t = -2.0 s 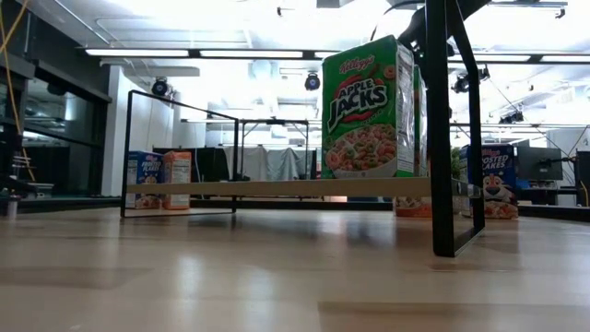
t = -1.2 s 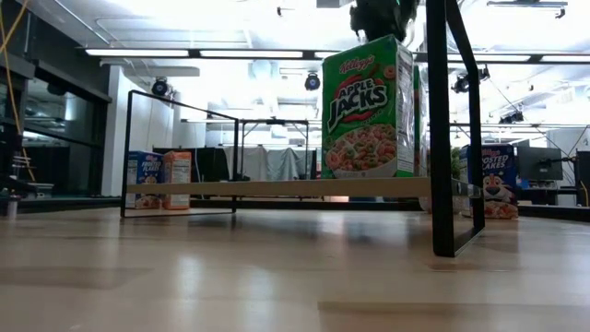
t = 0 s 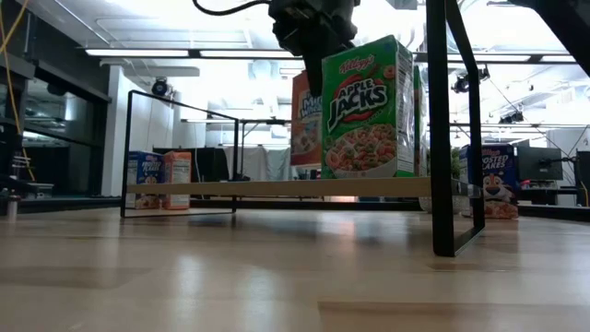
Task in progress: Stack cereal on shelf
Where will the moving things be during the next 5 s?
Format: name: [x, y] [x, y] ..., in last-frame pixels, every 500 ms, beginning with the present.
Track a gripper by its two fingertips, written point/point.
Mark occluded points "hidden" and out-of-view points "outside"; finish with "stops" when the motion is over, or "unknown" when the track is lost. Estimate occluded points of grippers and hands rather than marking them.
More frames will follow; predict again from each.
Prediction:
orange Mini Wheats box: [317, 117] [313, 118] [312, 120] [312, 126] [312, 132] stops
robot's left gripper: outside outside outside outside outside outside outside outside [190, 95]/[214, 89] [176, 132]/[204, 127] [165, 143]/[193, 139]
robot's right gripper: [317, 96]/[330, 103] [313, 97]/[326, 104] [312, 98]/[326, 105] [310, 97]/[328, 106] [310, 89]/[329, 102] [312, 42]/[324, 60] [380, 79]/[388, 90] [369, 60]/[379, 83] stops

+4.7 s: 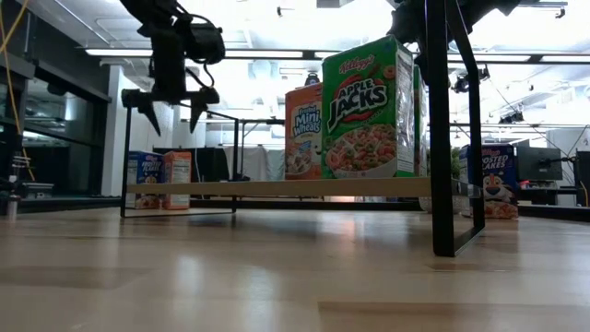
orange Mini Wheats box: [177, 180] [177, 180] [178, 180] [181, 180] [191, 157] [246, 67] [269, 1] [265, 37] [285, 84] [286, 106] [282, 124]
robot's left gripper: [162, 137]/[191, 134] [165, 151]/[194, 148] [166, 169]/[194, 166] [174, 178]/[194, 175] [184, 160]/[196, 157] [243, 69]/[252, 61] outside [254, 38]/[241, 28] [276, 85]/[261, 79] [279, 105]/[263, 101] [289, 106]/[265, 103]

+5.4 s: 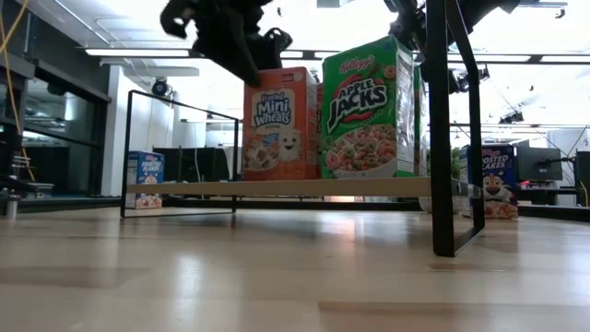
robot's left gripper: [286, 91]/[261, 85] [231, 79]/[225, 71] [232, 109]/[232, 109] [250, 143]/[250, 143] [249, 140]/[249, 140] [259, 136]/[259, 136] [266, 148]/[266, 148] [262, 147]/[262, 147] [254, 140]/[254, 140] [226, 63]/[226, 63] [224, 59]/[224, 59]
robot's right gripper: [368, 69]/[382, 90] [368, 69]/[382, 90] [368, 70]/[382, 90] [369, 71]/[383, 91] [369, 71]/[383, 91] [368, 72]/[383, 92] [368, 72]/[382, 92] [367, 75]/[381, 94] [363, 82]/[378, 102] [432, 79]/[442, 86] [495, 122]/[495, 124]

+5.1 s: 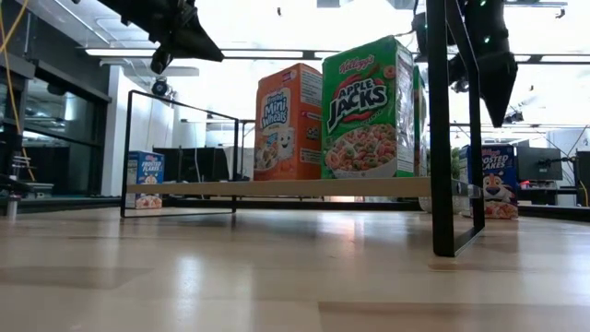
blue Frosted Flakes box: [490, 182] [490, 182] [490, 182] [490, 182] [490, 182] [490, 182] [479, 170] [425, 114] [344, 85] [284, 94] [281, 123]
green Apple Jacks box: [392, 123] [392, 123] [392, 123] [392, 123] [392, 123] [392, 123] [392, 123] [392, 123] [392, 123] [413, 120] [445, 117]
robot's left gripper: [224, 59]/[224, 59] [224, 59]/[224, 59] [224, 58]/[224, 58] [224, 58]/[224, 58] [224, 58]/[224, 58] [224, 58]/[224, 58] [217, 41]/[217, 41] [205, 17]/[205, 17] outside outside outside
robot's right gripper: [494, 126]/[495, 128] [494, 151]/[484, 148] [490, 164]/[478, 162] [496, 163]/[484, 162] [497, 162]/[485, 162] [497, 162]/[485, 162] [499, 161]/[491, 160] [491, 133]/[489, 134] [351, 33]/[357, 41] [299, 82]/[311, 90] [295, 92]/[305, 98]

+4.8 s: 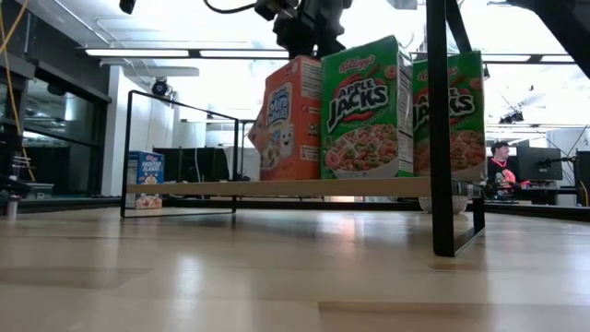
blue Frosted Flakes box: [284, 116] [276, 132] [267, 145] [254, 144] [247, 143] stops
green Apple Jacks box: [445, 117] [445, 117] [445, 117] [445, 117] [445, 117] [445, 117] [445, 117] [444, 117] [436, 117] [420, 118] [405, 120]
robot's right gripper: [296, 88]/[307, 95] [293, 93]/[303, 99] [287, 117]/[299, 123] [274, 109]/[292, 121] [272, 105]/[290, 118] [344, 63]/[349, 74] [472, 13]/[472, 14] [517, 73]/[517, 73] [478, 121]/[478, 121] [443, 113]/[443, 113] [431, 108]/[431, 108]

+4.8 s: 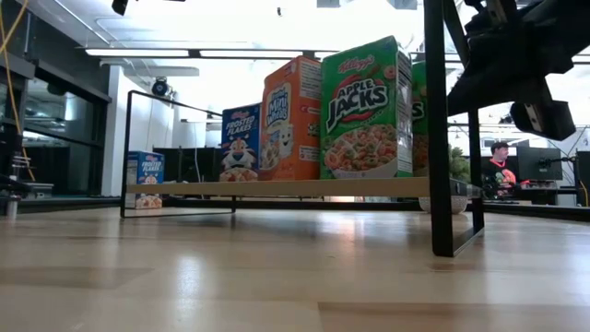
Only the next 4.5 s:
orange Mini Wheats box: [292, 120] [287, 120] [276, 117] [275, 117] [275, 117] [275, 117] [275, 117] [276, 116] stops
green Apple Jacks box: [367, 111] [357, 110] [339, 103] [343, 105] [343, 105] [343, 105] [343, 105] [346, 105] [350, 104] [353, 104]
green Apple Jacks box: [410, 119] [398, 120] [393, 115] stops
robot's left gripper: outside outside outside outside [214, 84]/[214, 84] [243, 114]/[243, 114] [248, 137]/[248, 137] [247, 134]/[247, 134] [253, 126]/[253, 126] [256, 121]/[256, 121]
robot's right gripper: [436, 113]/[436, 113] [435, 110]/[435, 110] [541, 78]/[541, 78] [434, 2]/[434, 2] [388, 18]/[388, 18] [392, 26]/[392, 26] stops

